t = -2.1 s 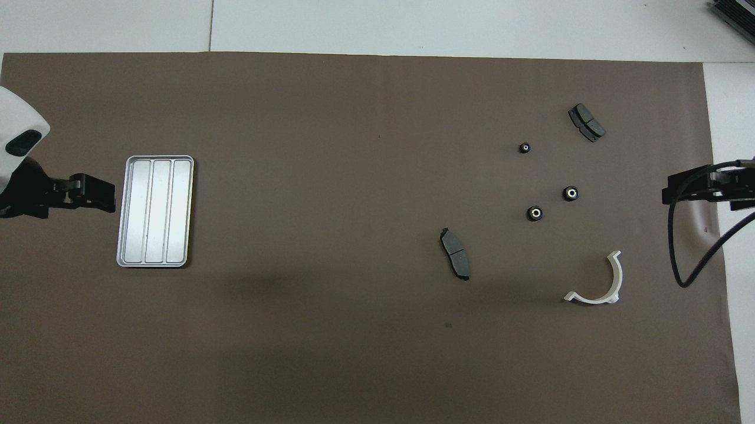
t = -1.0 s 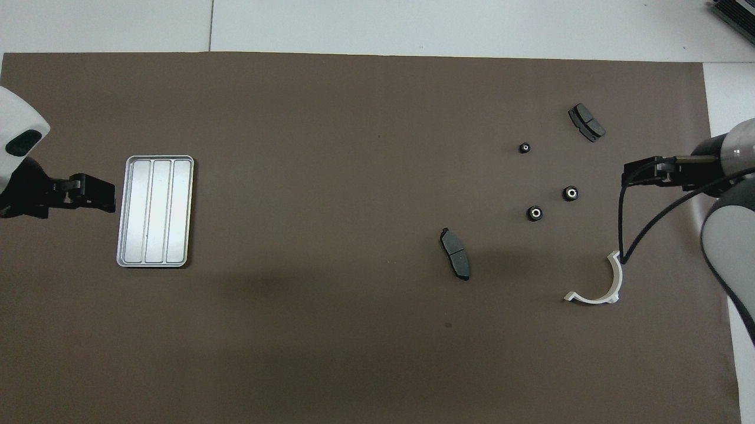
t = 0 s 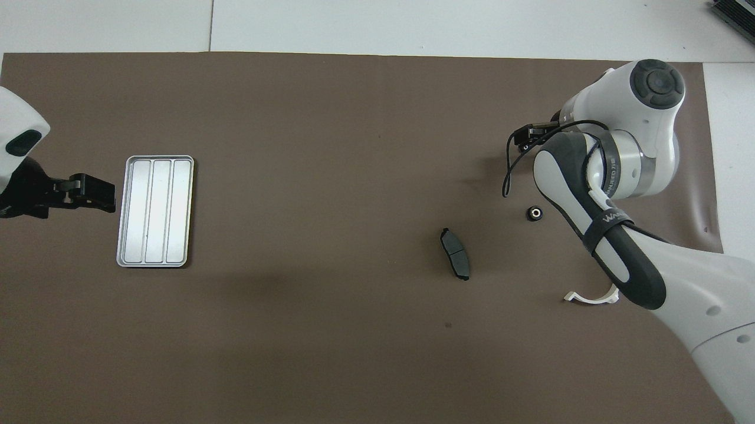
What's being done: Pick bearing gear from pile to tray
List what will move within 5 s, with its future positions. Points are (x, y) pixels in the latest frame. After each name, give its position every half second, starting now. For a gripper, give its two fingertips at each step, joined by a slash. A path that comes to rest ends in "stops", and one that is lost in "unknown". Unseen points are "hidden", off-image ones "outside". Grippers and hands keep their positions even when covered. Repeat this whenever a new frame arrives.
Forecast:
robot's right gripper: (564, 139)/(523, 141) (551, 139)/(511, 141) (539, 146)/(512, 147) (537, 147)/(515, 149) (533, 147)/(523, 148) (518, 139)/(508, 138) (427, 172)/(416, 169) (365, 208)/(356, 204) (356, 211)/(344, 207) (378, 209)/(339, 194) (460, 167)/(415, 157)

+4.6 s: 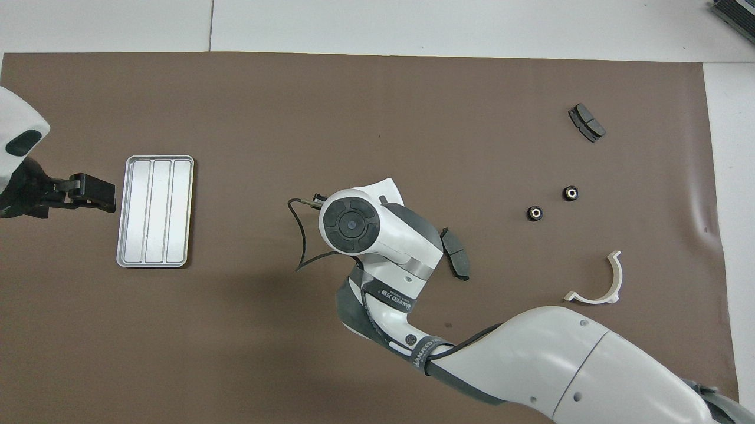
black bearing gear: (570, 193) hidden hidden (570, 193) (570, 193) (570, 193) (570, 193) (569, 187) (563, 177) (542, 174) (493, 170)
robot's left gripper: (107, 203)/(43, 210) (114, 206)/(49, 213) (188, 192)/(130, 200) (307, 188)/(258, 198) (355, 183)/(313, 191) (360, 182)/(319, 189) (366, 201)/(326, 205) (363, 206)/(333, 209) (361, 209)/(342, 211) (358, 211)/(348, 212) (348, 203)/(338, 204)
robot's right gripper: (397, 197)/(356, 182) (484, 160)/(438, 151) (562, 146)/(515, 146) (592, 170)/(549, 175) (597, 183)/(559, 191) (587, 190)/(563, 195) (583, 191)/(565, 195) (579, 187)/(564, 190) (571, 171)/(555, 172) (535, 176)/(519, 174) (500, 176)/(485, 173)

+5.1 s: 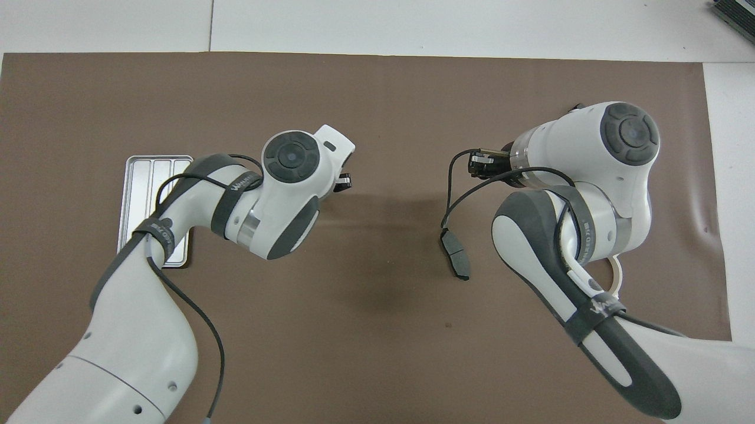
small black bearing gear: hidden (230, 163) (183, 174) (166, 190) hidden hidden (166, 190) stops
black bearing gear: (477, 168) (415, 164) hidden hidden (349, 187) (349, 187) (349, 187) (349, 187) (349, 187) hidden hidden
robot's left gripper: (327, 188)/(316, 190) (212, 160)/(201, 161) (163, 182)/(152, 182) (177, 181)/(144, 181) (232, 168)/(196, 168) (321, 176)/(285, 172) (361, 176)/(327, 169) (363, 176)/(332, 166) (361, 182)/(334, 172) (361, 187)/(338, 177) (354, 188)/(341, 183)
robot's right gripper: (491, 174)/(476, 171) (418, 174)/(403, 168) (358, 186)/(344, 179) (360, 189)/(334, 178) (396, 172)/(357, 155) (481, 153)/(437, 142) (546, 165)/(503, 169) (554, 195)/(518, 207) (551, 207)/(516, 219) stops

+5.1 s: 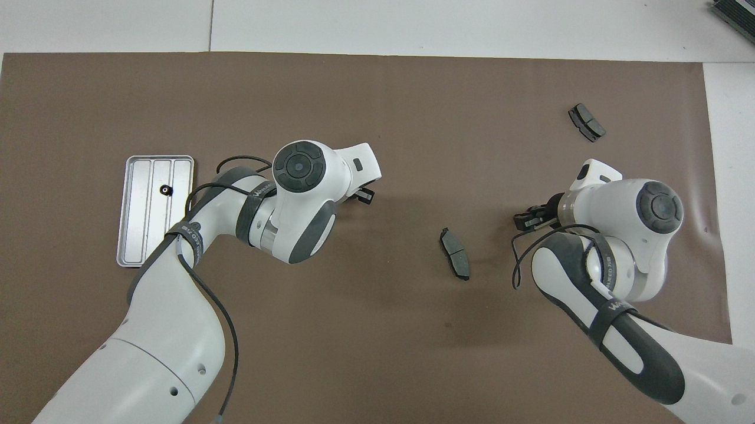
black bearing gear: hidden (332, 177) (289, 171) (142, 207) (149, 227) (150, 231) (150, 231) hidden hidden (150, 231) (150, 231)
black bearing gear: (534, 213) (534, 213) (534, 213) (524, 204) (455, 186) (407, 180) hidden hidden hidden (355, 194) (355, 194)
robot's left gripper: (354, 189)/(340, 183) (287, 158)/(271, 155) (163, 179)/(147, 177) (150, 224)/(136, 221) (159, 217)/(120, 208) (202, 194)/(159, 190) (229, 184)/(185, 184) (247, 176)/(203, 178) (314, 160)/(271, 162) (356, 173)/(315, 169) (365, 185)/(325, 179)
robot's right gripper: (547, 207)/(522, 218) (546, 207)/(526, 216) (543, 210)/(530, 215) (510, 190)/(494, 191) (431, 187)/(415, 183) (371, 196)/(356, 190) (363, 194)/(349, 188) (385, 192)/(346, 180) (466, 144)/(421, 132) (556, 128)/(506, 121) (643, 132)/(587, 127)

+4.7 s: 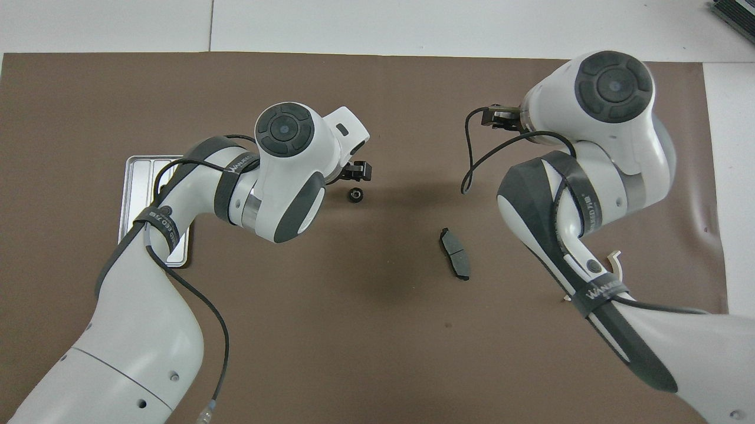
black bearing gear: (355, 194) (355, 194) hidden hidden hidden hidden (285, 154) (215, 169) (157, 192) (162, 216) (171, 225)
robot's left gripper: (361, 176)/(319, 172) (369, 191)/(329, 184) (373, 199)/(340, 192) (369, 200)/(342, 195) (365, 199)/(348, 195) (363, 199)/(349, 196) (326, 170)/(312, 169) (213, 156)/(197, 157) (153, 205)/(139, 202) (168, 231)/(153, 227) (174, 224)/(148, 219)
robot's right gripper: (590, 128)/(537, 123) (688, 144)/(628, 140) (737, 195)/(672, 190) (734, 204)/(670, 198) (734, 206)/(670, 201) (736, 209)/(670, 204) (729, 211)/(664, 207) (736, 212)/(671, 207) stops

